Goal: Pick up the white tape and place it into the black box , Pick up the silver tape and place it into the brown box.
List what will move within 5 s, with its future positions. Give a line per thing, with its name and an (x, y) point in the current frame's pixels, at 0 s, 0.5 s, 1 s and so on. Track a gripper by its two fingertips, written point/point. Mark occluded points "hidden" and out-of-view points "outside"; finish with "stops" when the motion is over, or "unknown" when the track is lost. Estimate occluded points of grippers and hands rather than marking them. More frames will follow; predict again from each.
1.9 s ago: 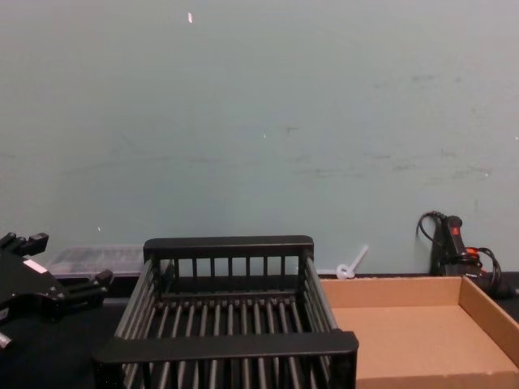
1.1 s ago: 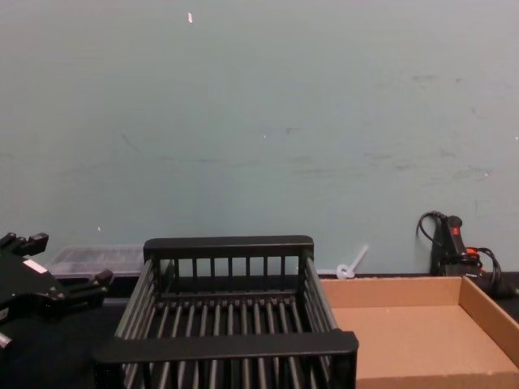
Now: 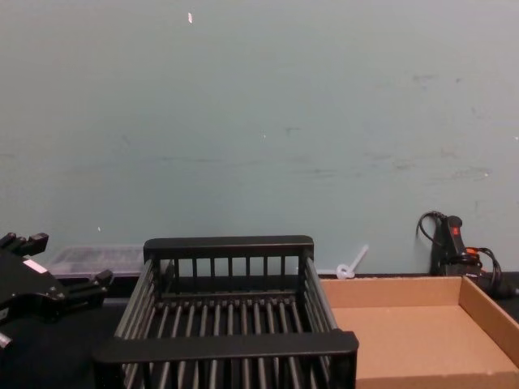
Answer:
white tape roll: hidden hidden hidden hidden hidden (452, 303) (394, 276) (334, 265) (290, 262) (277, 262) (277, 286)
right gripper: outside outside outside outside outside (471, 278)/(480, 271) (413, 252)/(422, 245) (353, 240)/(363, 234) (309, 236)/(319, 230) (297, 236)/(306, 229) (291, 239)/(311, 227)

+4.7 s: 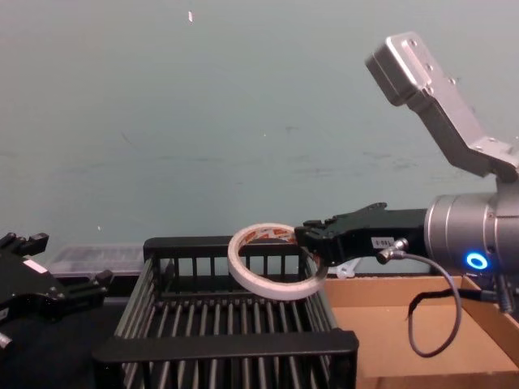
white tape roll: (277, 262) (276, 302) (275, 341) (274, 357) stops
right gripper: (297, 236)/(306, 229) (287, 242)/(314, 225) (277, 247)/(323, 220) (275, 249)/(327, 217) (309, 244)/(361, 215) (373, 279)/(447, 241) outside outside outside outside outside

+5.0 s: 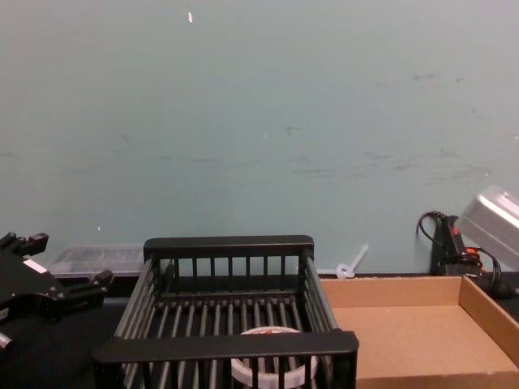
silver tape roll: hidden hidden hidden hidden hidden hidden hidden hidden (431, 339) (439, 306) (441, 314)
right gripper: outside outside outside outside outside outside outside (443, 377)/(458, 375) (431, 323)/(444, 314) (440, 292)/(452, 284) (436, 289)/(464, 275)

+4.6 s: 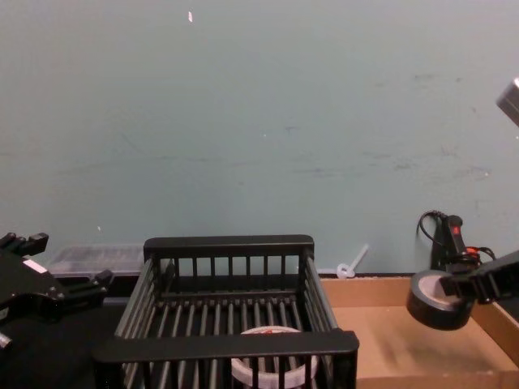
silver tape roll: (440, 300) (441, 317) (442, 335) (443, 348) stops
right gripper: (442, 286)/(453, 278) (435, 290)/(467, 274) (427, 294)/(481, 269) (427, 289)/(494, 258) (450, 260)/(504, 230) (469, 280)/(510, 248) (488, 299)/(517, 266) (495, 307)/(517, 273) stops

